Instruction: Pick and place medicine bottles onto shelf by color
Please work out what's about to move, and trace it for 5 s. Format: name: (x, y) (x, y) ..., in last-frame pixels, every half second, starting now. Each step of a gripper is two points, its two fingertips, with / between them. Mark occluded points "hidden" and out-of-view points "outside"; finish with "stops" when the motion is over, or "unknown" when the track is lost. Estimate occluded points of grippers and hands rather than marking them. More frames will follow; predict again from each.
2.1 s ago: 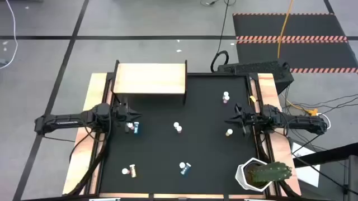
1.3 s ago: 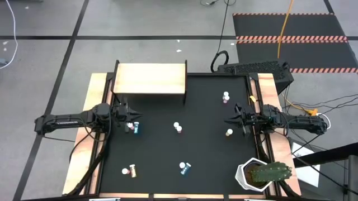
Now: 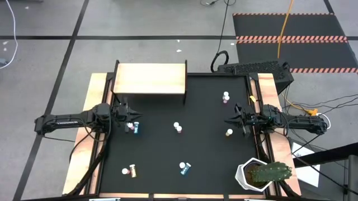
left gripper: (143, 116)/(143, 114) (143, 115)/(143, 113) (141, 110)/(141, 108) (140, 104)/(140, 102) (145, 94)/(145, 92) (149, 89)/(148, 86) (144, 96)/(140, 92) (133, 112)/(127, 109) (133, 125)/(128, 122) (135, 129)/(129, 126) (136, 129)/(129, 127)
right gripper: (224, 120)/(224, 122) (230, 104)/(230, 106) (238, 93)/(237, 94) (235, 90)/(234, 92) (230, 90)/(228, 93) (223, 91)/(221, 96) (213, 94)/(210, 100) (201, 98)/(199, 105) stops

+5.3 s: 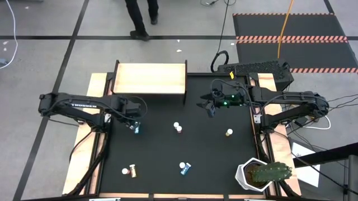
blue bottle with white cap: (137, 128) (137, 128) (137, 128) (137, 128) (138, 129) (138, 129) (138, 129) (138, 130) (146, 123) (161, 101) (166, 99)
left gripper: (136, 130)/(130, 127) (141, 124)/(134, 120) (142, 126)/(133, 123) (142, 128)/(134, 124) (142, 128)/(134, 124) (142, 128)/(136, 125) (142, 128)/(136, 125) (142, 129)/(136, 126) (150, 120)/(144, 117) (163, 98)/(161, 92) (167, 95)/(166, 90)
right gripper: (200, 97)/(196, 104) (198, 94)/(194, 102) (198, 96)/(194, 103) (198, 96)/(194, 104) (198, 97)/(195, 104) (198, 97)/(195, 104) (198, 96)/(194, 103) (197, 96)/(194, 103) (194, 98)/(191, 105) (177, 106)/(175, 113) (170, 99)/(170, 106)

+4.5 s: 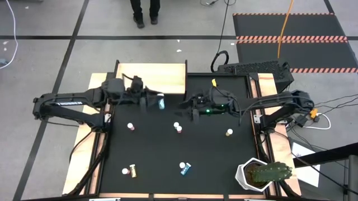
blue bottle with white cap: (161, 101) (166, 99) (165, 90) (164, 82) (163, 74) (162, 72) (162, 72) (163, 76) (164, 84) stops
left gripper: (163, 98)/(161, 92) (167, 95)/(166, 90) (165, 87)/(164, 81) (163, 78)/(162, 73) (161, 71)/(160, 65) (160, 69)/(159, 64) (160, 69)/(159, 64) (161, 73)/(159, 68) (158, 84)/(158, 76) (162, 87)/(161, 77) (164, 88)/(163, 77)
right gripper: (177, 106)/(175, 113) (170, 99)/(170, 106) (171, 90)/(171, 97) (171, 82)/(173, 87) (170, 74)/(172, 79) (165, 72)/(166, 77) (167, 76)/(164, 81) (168, 78)/(164, 83) (167, 83)/(165, 89) stops

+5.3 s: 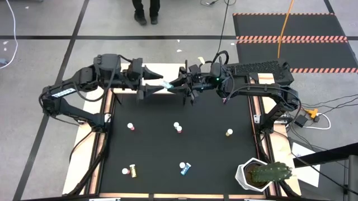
blue bottle with white cap: (166, 84) (166, 84) (166, 84) (166, 84) (166, 84) (165, 81) (160, 72) (150, 58) hidden hidden hidden
left gripper: (164, 87)/(163, 77) (162, 84)/(162, 76) (163, 84)/(162, 75) (164, 84)/(162, 75) (164, 84)/(163, 75) (163, 81)/(162, 74) (159, 72)/(157, 66) (143, 58)/(139, 54) (128, 61)/(123, 58) stops
right gripper: (169, 84)/(167, 90) (169, 83)/(167, 89) (169, 83)/(167, 89) (169, 83)/(167, 89) (169, 83)/(167, 89) (170, 81)/(168, 88) (175, 77)/(173, 85) (188, 75)/(185, 82) (193, 80)/(189, 87) stops

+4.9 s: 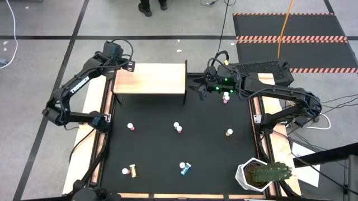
left gripper: (127, 63)/(121, 60) (128, 64)/(121, 60) (129, 64)/(120, 60) (125, 63)/(116, 58) (124, 74)/(115, 70) (128, 94)/(119, 90) (131, 113)/(122, 110) (134, 126)/(125, 122) stops
right gripper: (192, 80)/(188, 87) (192, 79)/(188, 86) (191, 79)/(187, 85) (189, 74)/(187, 79) (179, 89)/(180, 97) (184, 102)/(184, 108) (189, 114)/(189, 119) (193, 121)/(192, 125) (194, 121)/(193, 124) stops

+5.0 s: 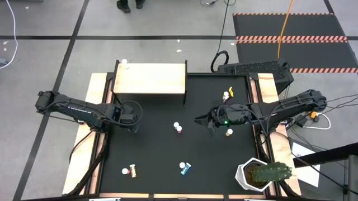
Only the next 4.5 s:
left gripper: (133, 127)/(127, 124) (133, 127)/(128, 124) (133, 127)/(128, 124) (133, 127)/(128, 124) (133, 127)/(128, 124) (134, 120)/(128, 117) (136, 91)/(131, 88) (139, 62)/(134, 60) stops
right gripper: (195, 118)/(194, 121) (195, 118)/(194, 121) (195, 118)/(194, 121) (196, 116)/(195, 119) (196, 115)/(195, 117) (200, 111)/(199, 114) (201, 102)/(200, 105) (202, 94)/(201, 97) (204, 88)/(202, 91) (204, 87)/(202, 90)

